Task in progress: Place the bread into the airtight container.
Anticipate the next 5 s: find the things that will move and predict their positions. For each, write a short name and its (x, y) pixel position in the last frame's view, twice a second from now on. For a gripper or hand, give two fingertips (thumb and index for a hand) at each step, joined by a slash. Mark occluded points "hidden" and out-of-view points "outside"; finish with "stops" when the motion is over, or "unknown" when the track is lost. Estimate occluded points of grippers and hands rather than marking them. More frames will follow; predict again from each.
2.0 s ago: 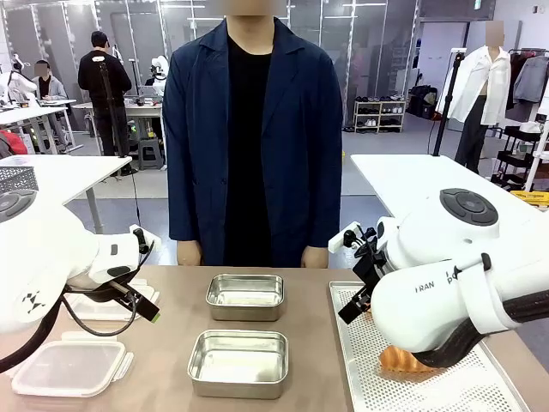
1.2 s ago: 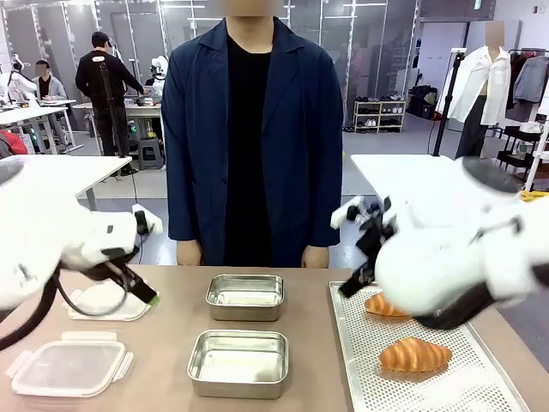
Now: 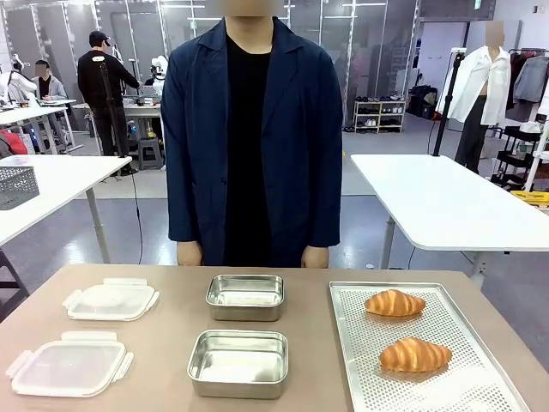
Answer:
large croissant: (415, 355) (415, 355) (415, 355) (415, 355) (415, 355) (415, 355) (415, 355) (415, 355) (415, 356) (415, 356) (410, 339)
robot's right gripper: outside outside outside (504, 162)/(505, 196) (448, 241)/(455, 272) (419, 287)/(434, 319) (414, 315)/(430, 348) (412, 328)/(426, 361) (407, 337)/(417, 369) (411, 350)/(416, 368) (408, 339)/(411, 353)

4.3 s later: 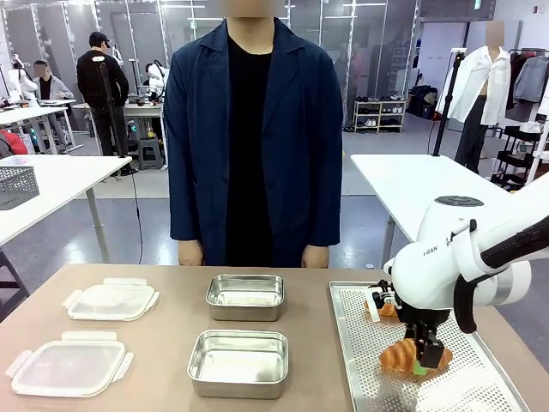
large croissant: (415, 356) (414, 354) (404, 315) (331, 304) (272, 317) (242, 340) (238, 350) (235, 363) stops
robot's right gripper: (409, 346)/(417, 371) (410, 346)/(415, 366) (400, 312)/(403, 325) (335, 293)/(333, 306) (274, 312)/(269, 325) (241, 330)/(235, 344) (244, 330)/(226, 364) stops

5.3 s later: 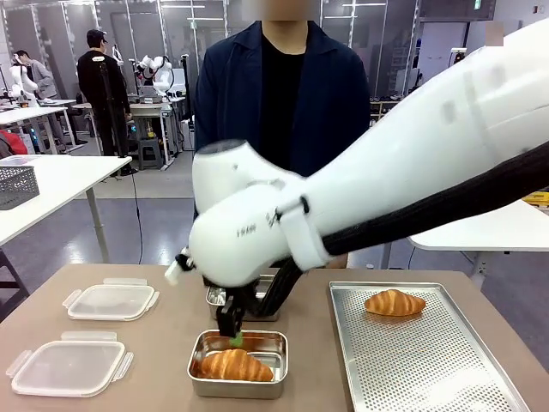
large clear plastic lid: (70, 367) (70, 367) (70, 367) (78, 343) (149, 342) (239, 355) (238, 357) stops
hand on the left: outside (221, 261)/(215, 269) (178, 255)/(165, 259) (73, 312)/(57, 317) (99, 337)/(84, 344) (189, 341)/(179, 350) (205, 336)/(206, 360) (230, 326)/(248, 374) (216, 357)/(181, 409) (174, 313)/(142, 357) (213, 251)/(210, 259)
hand on the right: (322, 269)/(328, 277) (306, 262)/(309, 271) (219, 239)/(212, 251) (162, 299)/(152, 315) (202, 336)/(205, 350) (286, 353)/(306, 362) (273, 343)/(274, 366) (252, 324)/(223, 369) (256, 369)/(274, 409) (320, 302)/(342, 340) (316, 248)/(323, 257)
robot's right gripper: (248, 316)/(234, 347) (310, 226)/(293, 250) (388, 216)/(368, 234) (407, 276)/(397, 297) (409, 281)/(401, 302) (449, 262)/(442, 279) outside outside outside stops

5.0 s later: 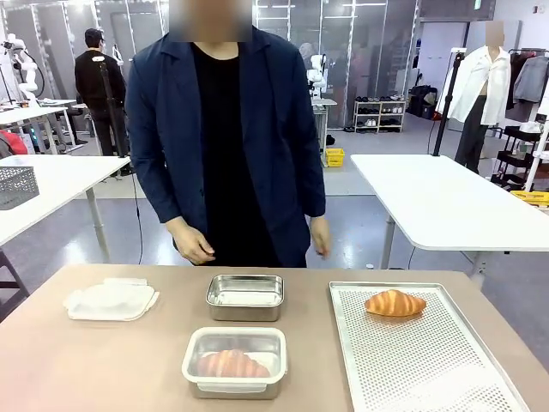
hand on the left: (213, 251)/(210, 259) (176, 265)/(170, 273) (203, 263)/(198, 270) (230, 261)/(226, 268) (238, 259)/(232, 267) (210, 259)/(205, 266) (202, 260)/(196, 266) stops
hand on the right: (316, 248)/(323, 257) (311, 260)/(316, 266) (314, 262)/(319, 269) (318, 264)/(323, 272) (330, 265)/(335, 273) (307, 264)/(312, 271) (296, 264)/(301, 272) stops
robot's right gripper: outside outside (472, 247)/(478, 279) (429, 260)/(440, 289) (429, 258)/(440, 286) (428, 257)/(439, 286) (411, 265)/(421, 290) (391, 268)/(401, 291) (389, 285)/(397, 307) (388, 298)/(395, 317) (391, 304)/(394, 312)

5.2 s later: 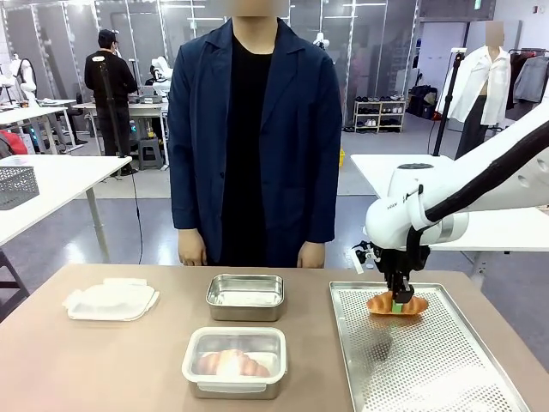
small croissant: (397, 304) (367, 276) (318, 257) (267, 273) (256, 281) (246, 289) (245, 294) stops
robot's right gripper: (392, 302)/(395, 311) (380, 278)/(383, 285) (318, 257)/(319, 264) (266, 272)/(265, 279) (243, 276)/(239, 292) (243, 272)/(238, 296) (245, 271)/(240, 295) (246, 272)/(241, 296) (247, 272)/(241, 296) (247, 272)/(241, 296) (264, 246)/(256, 268)

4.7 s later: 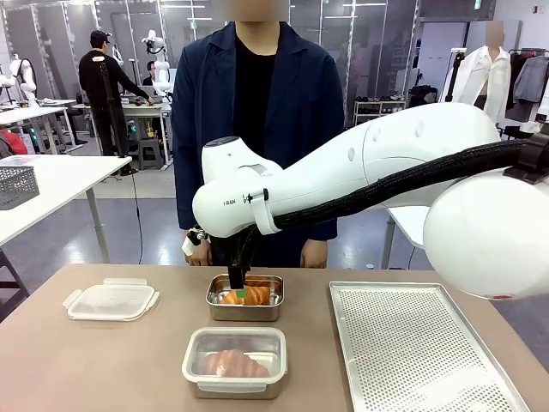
small clear plastic lid: (111, 301) (111, 301) (111, 301) (120, 288) (196, 258) (244, 289) stops
hand on the left: (211, 261)/(206, 268) (201, 261)/(195, 267) (130, 256)/(119, 261) (88, 282)/(78, 294) (162, 259)/(149, 266) (216, 277)/(202, 291) (246, 266)/(238, 299) (242, 269)/(213, 304) (215, 263)/(195, 287) (188, 258)/(177, 271) (172, 254)/(166, 261)
hand on the right: (302, 264)/(307, 272) (289, 264)/(294, 273) (199, 245)/(195, 256) (160, 277)/(153, 293) (229, 250)/(234, 265) (274, 283)/(286, 295) (258, 267)/(248, 294) (255, 263)/(264, 296) (275, 247)/(282, 271) (295, 232)/(299, 245) (307, 222)/(310, 230)
robot's right gripper: (247, 271)/(241, 295) (295, 221)/(282, 240) (395, 184)/(373, 197) (501, 136)/(463, 146) outside/(511, 129) (547, 122)/(502, 131) stops

